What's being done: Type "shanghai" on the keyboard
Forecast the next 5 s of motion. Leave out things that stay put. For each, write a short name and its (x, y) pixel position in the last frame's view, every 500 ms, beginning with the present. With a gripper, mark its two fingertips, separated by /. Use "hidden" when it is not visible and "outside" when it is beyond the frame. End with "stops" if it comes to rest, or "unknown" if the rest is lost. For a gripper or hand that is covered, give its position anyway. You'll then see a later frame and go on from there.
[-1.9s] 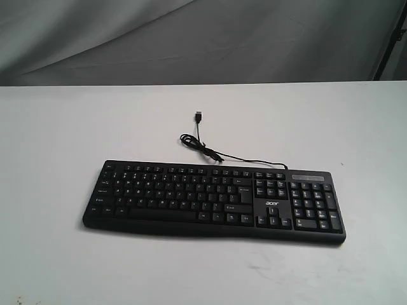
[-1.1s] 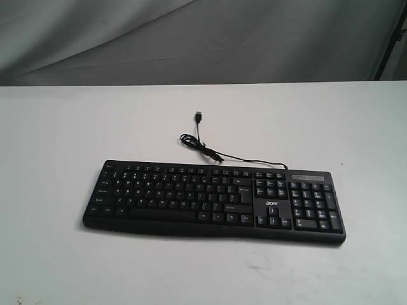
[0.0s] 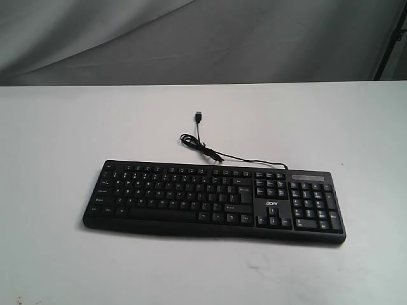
robot's right gripper: outside outside (307, 31)/(307, 31) (164, 145)/(164, 145) (125, 176)/(125, 176) (118, 183)/(118, 183) (122, 187)/(122, 187) (123, 192)/(123, 192) (150, 181)/(150, 181) (169, 185)/(169, 185) (166, 188)/(166, 188)

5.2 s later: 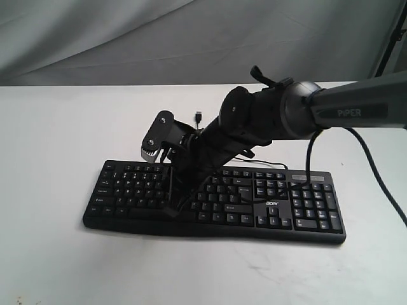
robot's right gripper: (165, 188)/(165, 188) (165, 191)/(165, 191) (165, 195)/(165, 195) (132, 176)/(132, 176) (112, 186)/(112, 186) (113, 190)/(113, 190) (149, 183)/(149, 183) (166, 194)/(166, 194) (167, 202)/(167, 202) (155, 183)/(155, 183) (156, 192)/(156, 192)

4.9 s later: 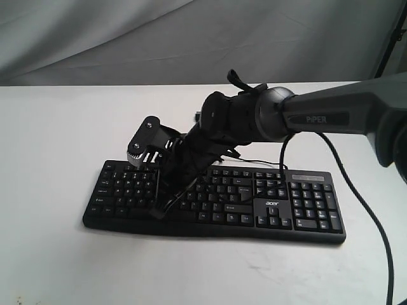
robot's right gripper: (156, 192)/(156, 192) (156, 191)/(156, 191) (156, 183)/(156, 183) (162, 188)/(162, 188) (164, 194)/(164, 194) (111, 172)/(111, 172) (109, 187)/(109, 187) (114, 186)/(114, 186) (115, 186)/(115, 186) (173, 180)/(173, 180) (183, 181)/(183, 181)

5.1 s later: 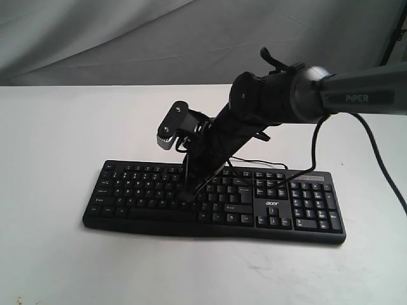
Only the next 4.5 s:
robot's right gripper: (184, 180)/(184, 180) (184, 183)/(184, 183) (182, 184)/(182, 184) (172, 93)/(172, 93) outside outside stops

